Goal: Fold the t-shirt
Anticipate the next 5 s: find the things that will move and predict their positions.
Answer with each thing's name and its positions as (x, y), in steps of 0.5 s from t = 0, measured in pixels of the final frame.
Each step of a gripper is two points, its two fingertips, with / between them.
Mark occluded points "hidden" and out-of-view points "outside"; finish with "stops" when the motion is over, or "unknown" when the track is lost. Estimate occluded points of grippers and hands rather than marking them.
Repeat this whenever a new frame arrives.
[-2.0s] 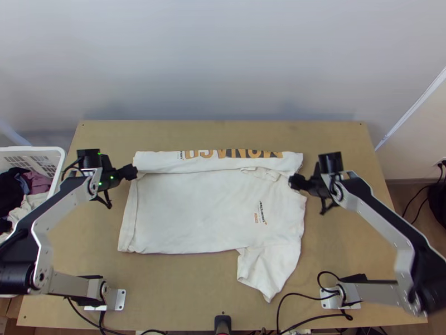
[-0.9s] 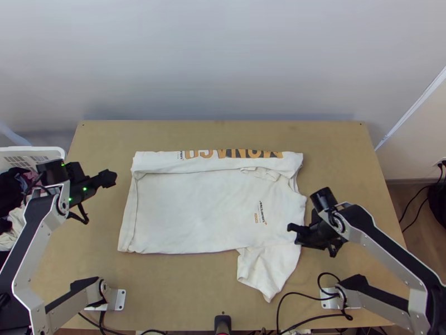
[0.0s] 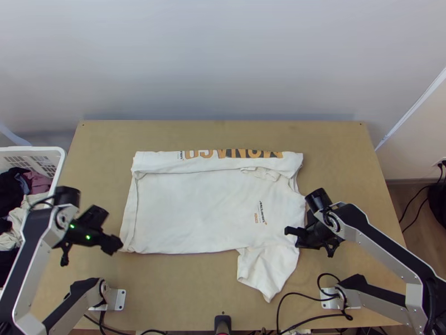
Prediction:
white printed t-shirt: (220, 209) (220, 209) (220, 209) (221, 206) (222, 202) (221, 188) (219, 178) (218, 174) stops
robot's left gripper: (116, 242)/(116, 242) (123, 245)/(123, 245) (121, 246)/(121, 246) (118, 241)/(118, 241) (118, 213)/(118, 213) (120, 186)/(120, 186) (126, 161)/(126, 161) (131, 156)/(131, 156) (136, 161)/(136, 161) (128, 156)/(128, 156) (118, 168)/(118, 168)
robot's right gripper: (296, 244)/(296, 244) (295, 244)/(295, 244) (296, 244)/(296, 244) (297, 243)/(297, 243) (294, 220)/(294, 220) (294, 189)/(294, 189) (293, 160)/(293, 160) (287, 150)/(287, 150) (286, 155)/(286, 155) (290, 151)/(290, 151) (298, 153)/(298, 153)

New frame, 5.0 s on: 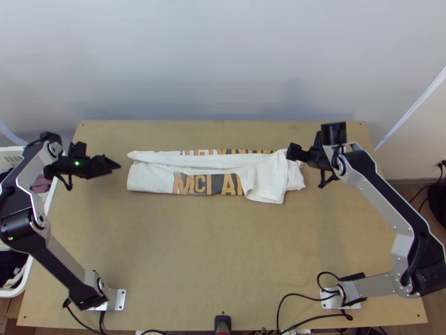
white printed t-shirt: (217, 174) (217, 174) (217, 174) (209, 174) (201, 174) (163, 173) (179, 169) (194, 169) (198, 170) (202, 171) (203, 171)
robot's left gripper: (118, 168)/(118, 168) (126, 175)/(126, 175) (141, 168)/(141, 168) (154, 165)/(154, 165) (131, 169)/(131, 169) (90, 162)/(90, 162) (142, 144)/(142, 144) (192, 150)/(192, 150) (213, 158)/(213, 158) (238, 157)/(238, 157) (211, 119)/(211, 119)
robot's right gripper: (298, 153)/(298, 153) (299, 158)/(299, 158) (299, 159)/(299, 159) (299, 160)/(299, 160) (299, 160)/(299, 160) (299, 160)/(299, 160) (298, 160)/(298, 160) (297, 154)/(297, 154) (297, 152)/(297, 152) (299, 152)/(299, 152) (276, 158)/(276, 158)

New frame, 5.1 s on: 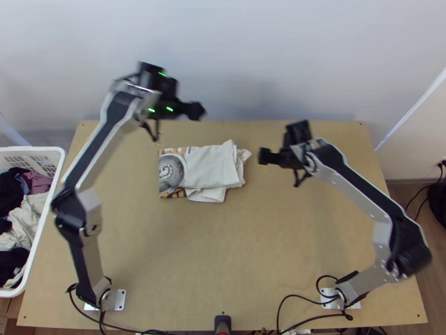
white printed t-shirt: (203, 171) (203, 171) (203, 171) (203, 172) (220, 161) (260, 144) (317, 140) (346, 147) stops
robot's left gripper: (195, 108)/(195, 108) (136, 93)/(136, 93) (123, 100)/(123, 100) (117, 101)/(117, 101) (117, 102)/(117, 102) (119, 102)/(119, 102) (120, 103)/(120, 103) (121, 105)/(121, 105) (118, 103)/(118, 103) (55, 67)/(55, 67) outside
robot's right gripper: (266, 156)/(266, 156) (238, 152)/(238, 152) (236, 160)/(236, 160) (230, 165)/(230, 165) (239, 157)/(239, 157) (290, 139)/(290, 139) (347, 148)/(347, 148) (371, 159)/(371, 159) (408, 126)/(408, 126) (426, 80)/(426, 80) outside

